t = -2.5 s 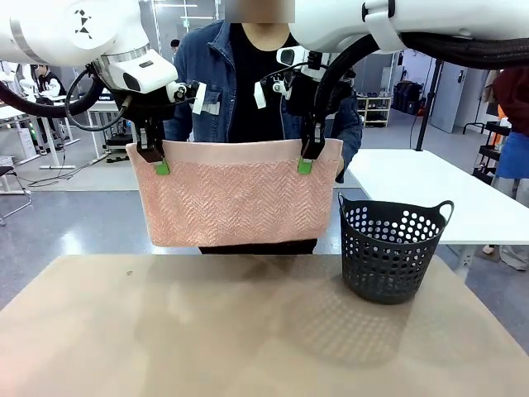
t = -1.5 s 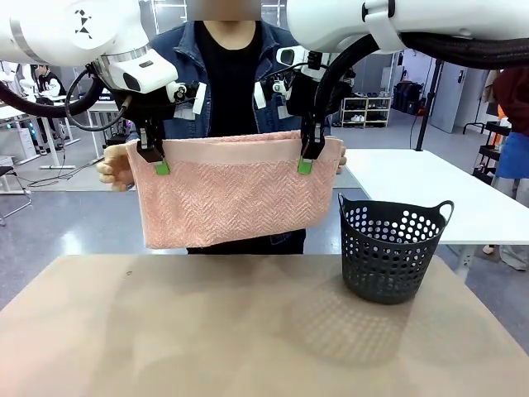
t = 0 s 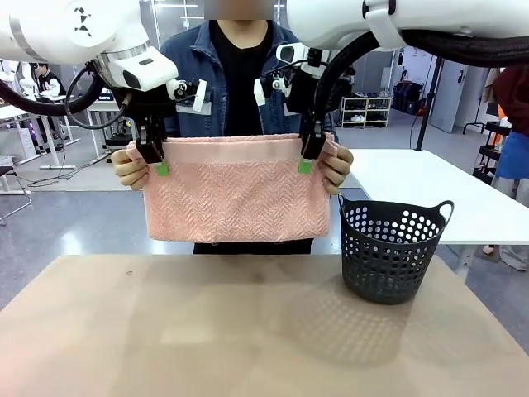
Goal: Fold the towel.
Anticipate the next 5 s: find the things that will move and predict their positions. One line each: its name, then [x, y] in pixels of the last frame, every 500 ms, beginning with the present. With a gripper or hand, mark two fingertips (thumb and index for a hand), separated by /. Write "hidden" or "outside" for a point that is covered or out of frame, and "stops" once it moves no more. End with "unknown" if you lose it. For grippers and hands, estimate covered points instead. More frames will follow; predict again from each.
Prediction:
pink towel: [236, 189] [240, 191] [234, 228] [227, 270] [227, 292] [233, 286] [265, 284] [263, 293] [255, 310] [256, 315] [256, 321]
hand on the left: [135, 150]/[138, 160] [142, 150]/[147, 163] [146, 203]/[142, 214] [154, 261]/[138, 268] [177, 276]/[151, 280] [202, 258]/[185, 263] [286, 242]/[283, 257] [255, 241]/[253, 256] [190, 249]/[185, 254] [192, 251]/[186, 257] [194, 253]/[188, 260]
hand on the right: [332, 148]/[324, 157] [336, 155]/[325, 164] [321, 205]/[319, 214] [303, 257]/[313, 265] [295, 271]/[307, 281] [290, 271]/[302, 279] [293, 262]/[302, 277] [285, 261]/[299, 279] [283, 276]/[298, 293] [296, 261]/[306, 274] [309, 247]/[315, 256]
robot's left gripper: [163, 177]/[167, 159] [155, 146]/[159, 123] [107, 112]/[103, 87] outside outside outside stops
robot's right gripper: [302, 162]/[304, 175] [307, 127]/[308, 145] [350, 80]/[344, 101] [473, 57]/[442, 64] [499, 67]/[464, 75] stops

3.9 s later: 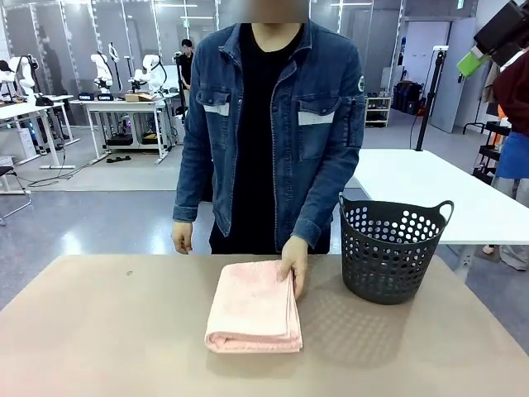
pink towel: [255, 309] [255, 314] [256, 320] [257, 326] stops
black perforated basket: [389, 250] [389, 250] [389, 250] [389, 250] [389, 250] [400, 180] [408, 159] [414, 154] [418, 158] [420, 158] [423, 159]
hand on the left: [189, 249]/[185, 253] [191, 251]/[186, 256] [193, 252]/[187, 259] [195, 254]/[188, 262] [201, 254]/[195, 264] [253, 249]/[247, 259] [295, 242]/[287, 250] [332, 234]/[321, 241] [340, 230]/[328, 238] stops
hand on the right: [280, 279]/[296, 297] [293, 264]/[304, 278] [306, 250]/[313, 259] [319, 235]/[322, 241] [364, 216]/[357, 214] [383, 166]/[376, 170] [389, 147]/[383, 157] [393, 138]/[388, 153] [395, 140]/[390, 155] outside outside
robot's left gripper: outside outside outside outside [22, 155]/outside [132, 248]/[103, 254] [189, 280]/[162, 293] [219, 301]/[196, 317] [229, 320]/[210, 338] [235, 322]/[228, 330] [231, 322]/[229, 325]

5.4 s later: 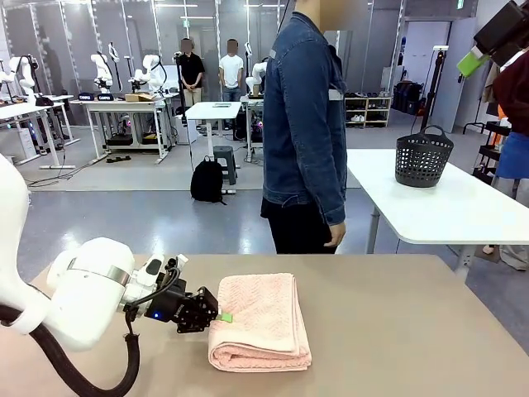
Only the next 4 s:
pink towel: [260, 323] [229, 320] [154, 317] [83, 315] [70, 314] [70, 317] stops
hand on the left: [341, 238]/[330, 246] [346, 247]/[337, 255] [347, 238]/[338, 246] [349, 224]/[338, 232] [351, 213]/[340, 221] [349, 218]/[338, 226] stops
robot's left gripper: [232, 322]/[229, 325] [212, 315]/[209, 317] [129, 315]/[127, 317] [54, 303]/[52, 305] [42, 297]/[34, 307] [41, 290]/[28, 303] [33, 270]/[14, 287] stops

